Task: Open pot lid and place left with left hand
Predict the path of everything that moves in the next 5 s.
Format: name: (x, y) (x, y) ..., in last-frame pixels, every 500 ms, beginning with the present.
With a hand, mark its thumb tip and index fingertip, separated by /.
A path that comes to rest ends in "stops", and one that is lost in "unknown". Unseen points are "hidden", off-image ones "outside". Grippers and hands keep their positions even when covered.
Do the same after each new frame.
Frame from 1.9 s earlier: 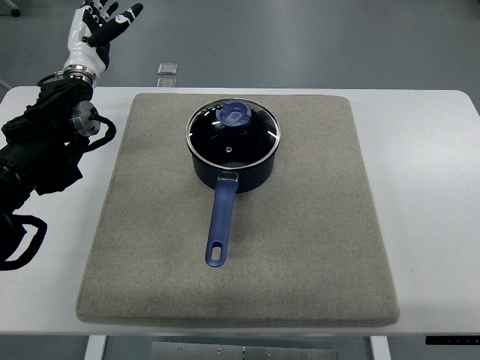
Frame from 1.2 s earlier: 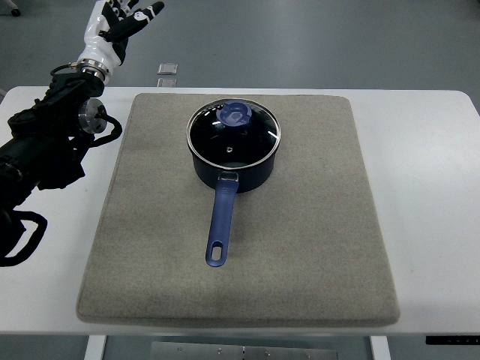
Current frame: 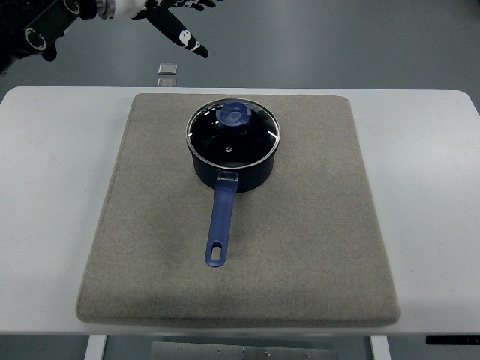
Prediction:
left robot hand: (206, 55)/(222, 0) (204, 76)/(235, 37) (201, 98)/(247, 73) (199, 119)/(259, 110) (197, 120)/(256, 110) (195, 121)/(252, 110) (200, 123)/(256, 112) (205, 126)/(259, 113) (206, 128)/(257, 113) (214, 124)/(255, 112) (215, 119)/(254, 110)

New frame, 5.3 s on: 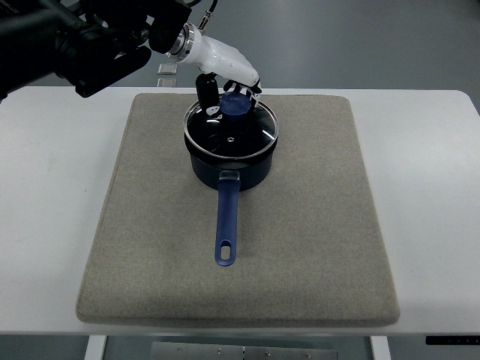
glass lid with blue knob: (231, 125) (210, 104) (182, 78) (142, 82) (133, 93) (131, 130) (125, 141) (130, 153) (140, 161) stops
left robot hand: (215, 116)/(253, 108) (197, 97)/(230, 87) (173, 74)/(198, 62) (133, 78)/(157, 64) (124, 89)/(148, 76) (122, 126)/(148, 115) (115, 138)/(141, 127) (120, 150)/(145, 140) (130, 159)/(154, 148) (132, 160)/(156, 150) (133, 162)/(157, 152)

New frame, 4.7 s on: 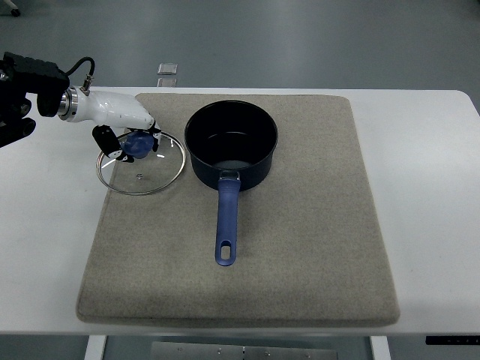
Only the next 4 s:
left robot hand: (132, 160)/(156, 150) (133, 164)/(158, 153) (131, 161)/(182, 128) (140, 119)/(177, 79) (161, 33)/(141, 0) (153, 6)/(110, 0) (145, 7)/(97, 0) (115, 9)/(69, 0) (126, 14)/(87, 1)

